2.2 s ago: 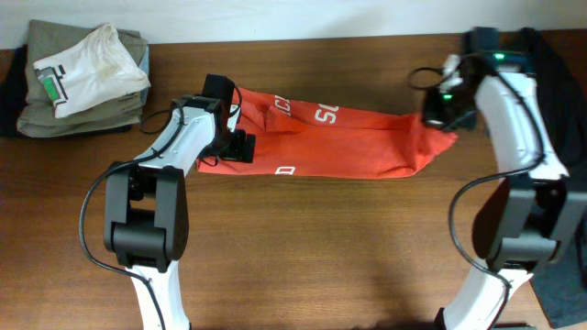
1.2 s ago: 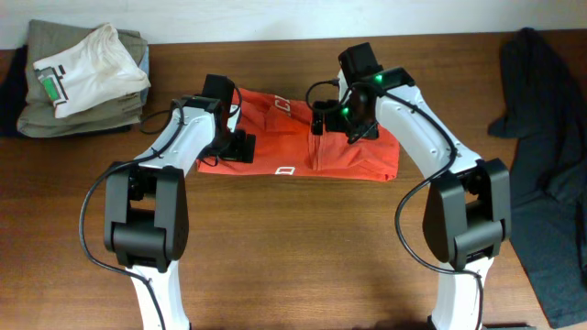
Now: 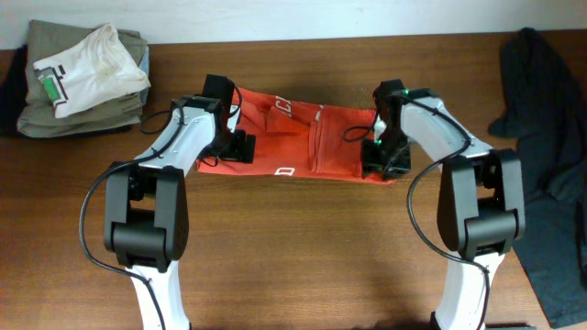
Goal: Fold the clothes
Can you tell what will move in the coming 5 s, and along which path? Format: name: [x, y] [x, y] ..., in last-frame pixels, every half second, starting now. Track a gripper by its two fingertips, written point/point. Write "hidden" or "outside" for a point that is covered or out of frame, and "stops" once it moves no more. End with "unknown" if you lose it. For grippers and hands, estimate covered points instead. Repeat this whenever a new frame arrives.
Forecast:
red T-shirt with white lettering: [298, 138] [298, 138] [298, 138] [298, 139] [288, 139] [240, 138] [256, 138] [277, 139] stops
robot's left gripper: [209, 153]/[247, 156] [184, 124]/[223, 121] [198, 124]/[229, 120] [223, 122]/[248, 119] [239, 129]/[239, 129] [173, 115]/[173, 115] [247, 112]/[248, 112] [291, 125]/[301, 126] [298, 114]/[322, 119] [253, 133]/[286, 138] [292, 150]/[298, 152]
robot's right gripper: [363, 176]/[380, 179] [436, 112]/[476, 129] [472, 116]/[511, 139] stops

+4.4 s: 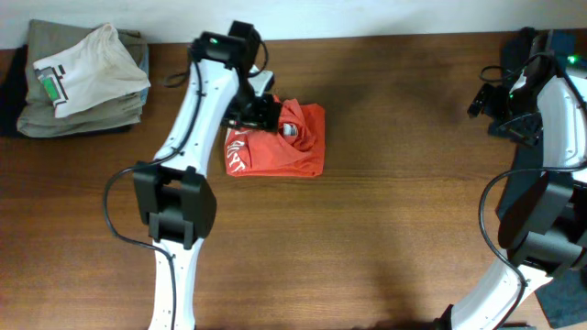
robot's left gripper: [244, 129]/[277, 134] [285, 148]/[294, 150] [315, 160]/[342, 172] [248, 115]/[279, 115] [250, 123]/[278, 115] [267, 115]/[273, 113] [309, 93]/[309, 93] [320, 97]/[351, 94] [302, 131]/[333, 135] [313, 136]/[338, 141] [323, 139]/[349, 146]

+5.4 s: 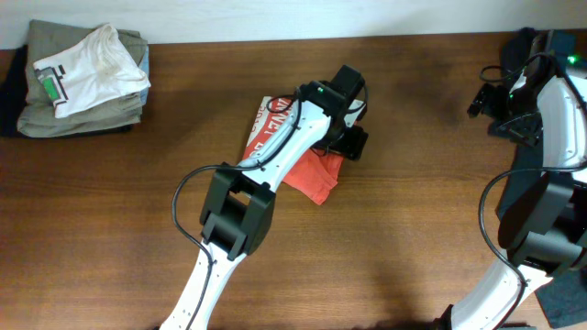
red T-shirt with white lettering: [301, 145] [301, 145] [301, 145] [301, 145] [268, 116] [236, 88] [200, 64] [147, 52] [112, 48] [87, 60] [81, 63]
robot's left gripper: [334, 147]/[360, 156] [282, 90]/[324, 100] [229, 102]/[255, 96] [259, 127]/[283, 120] [277, 132]/[278, 132] [206, 75]/[207, 75] [169, 53]/[170, 53] [106, 25]/[108, 25] [76, 41]/[77, 40] [29, 65]/[32, 63] [24, 89]/[57, 69]

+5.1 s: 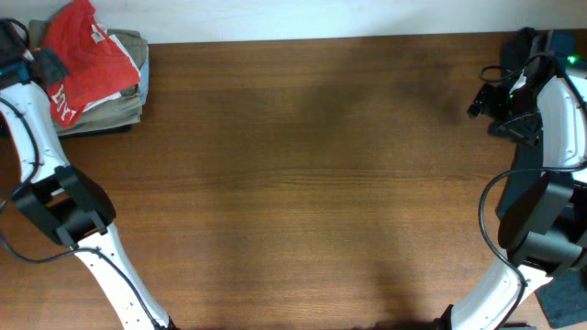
robot's left gripper: [18, 82]/[51, 63] [88, 66]/[88, 66] [97, 49]/[97, 49] [46, 68]/[52, 65] [31, 55]/[56, 39] [95, 89]/[116, 52] [157, 80]/[200, 70] [193, 142]/[253, 177] [171, 166]/[226, 186] [149, 194]/[205, 204] [143, 205]/[197, 208]

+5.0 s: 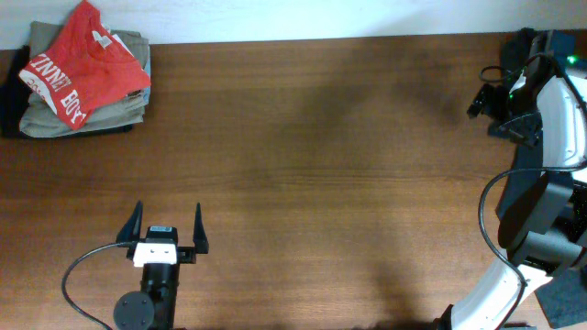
robot's right gripper: [472, 116]/[511, 139] [472, 116]/[511, 139] [472, 116]/[511, 139] [446, 90]/[491, 108] [431, 88]/[488, 99] [435, 150]/[489, 158] [420, 195]/[469, 194] [412, 195]/[461, 191] [406, 202]/[454, 198] stops

